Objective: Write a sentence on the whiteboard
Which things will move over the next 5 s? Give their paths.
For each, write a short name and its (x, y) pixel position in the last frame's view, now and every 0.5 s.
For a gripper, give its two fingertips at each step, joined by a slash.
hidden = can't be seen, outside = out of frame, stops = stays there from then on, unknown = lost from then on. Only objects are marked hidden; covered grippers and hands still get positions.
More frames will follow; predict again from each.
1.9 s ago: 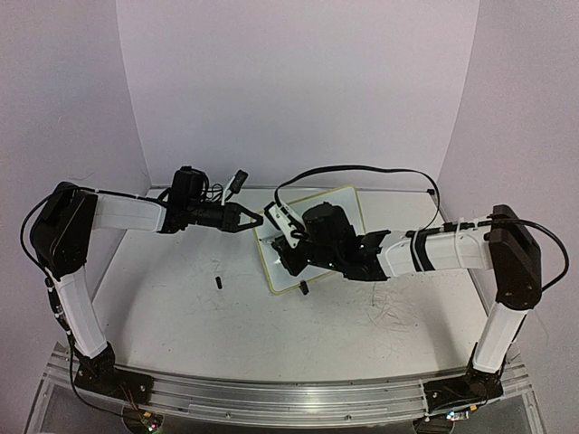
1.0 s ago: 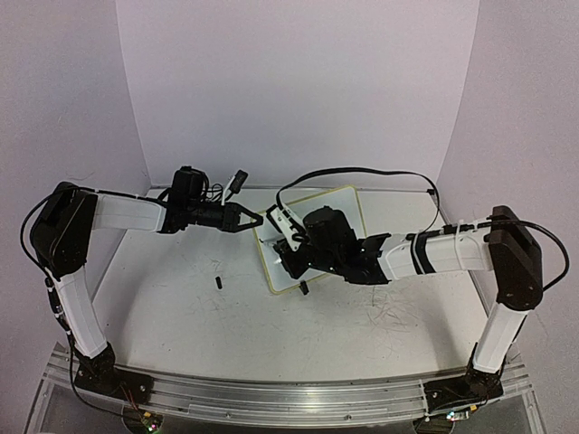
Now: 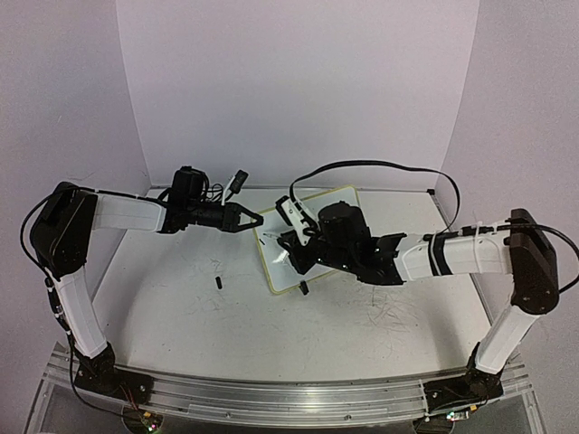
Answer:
whiteboard marker: (283, 243) (282, 246) (282, 245) (282, 244) (281, 246) (281, 249) (281, 252) (281, 252) (281, 255) (282, 258) (282, 261)
right gripper: (280, 235)/(278, 241) (280, 238)/(277, 243) (280, 237)/(277, 242) (280, 236)/(277, 241) (279, 238)/(276, 243) (279, 241)/(276, 247) (279, 245)/(276, 250) (279, 245)/(276, 250) (279, 248)/(276, 253) (279, 251)/(277, 257) (280, 253)/(277, 259)

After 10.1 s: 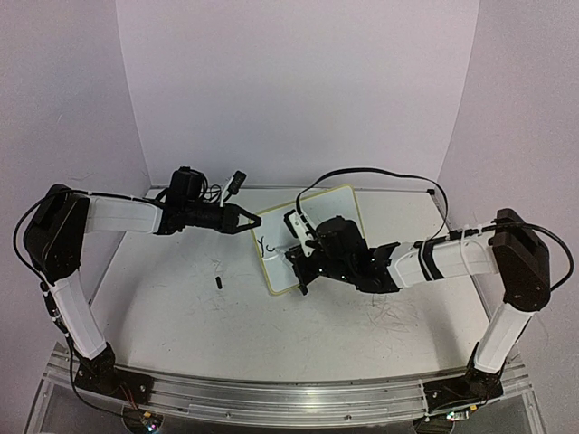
whiteboard marker: (290, 256) (289, 253) (289, 252) (298, 249) (298, 249) (297, 250) (296, 256) (297, 255) (299, 248) (300, 248) (304, 254)
right gripper: (288, 249)/(285, 254) (287, 246)/(284, 251) (286, 245)/(283, 250) (295, 241)/(292, 246) (295, 241)/(292, 246) (294, 241)/(291, 247) (293, 248)/(290, 253) (294, 247)/(291, 252) (296, 240)/(294, 245) (298, 240)/(295, 246) (301, 246)/(298, 251)

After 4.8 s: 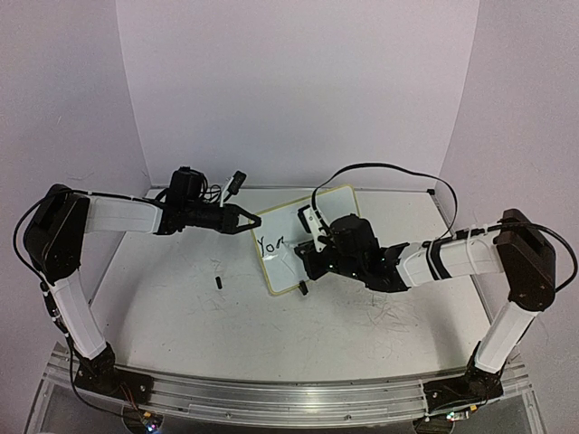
whiteboard marker: (300, 252) (307, 254) (300, 253) (295, 251) (294, 250) (293, 250) (294, 253) (298, 256) (306, 250) (312, 244) (312, 243)
right gripper: (298, 244)/(295, 250) (304, 247)/(300, 253) (297, 245)/(294, 250) (292, 243)/(289, 248) (291, 242)/(288, 248) (291, 242)/(288, 247) (292, 246)/(288, 251) (296, 249)/(293, 254) (303, 242)/(301, 247) (309, 236)/(306, 241) (309, 235)/(306, 240)

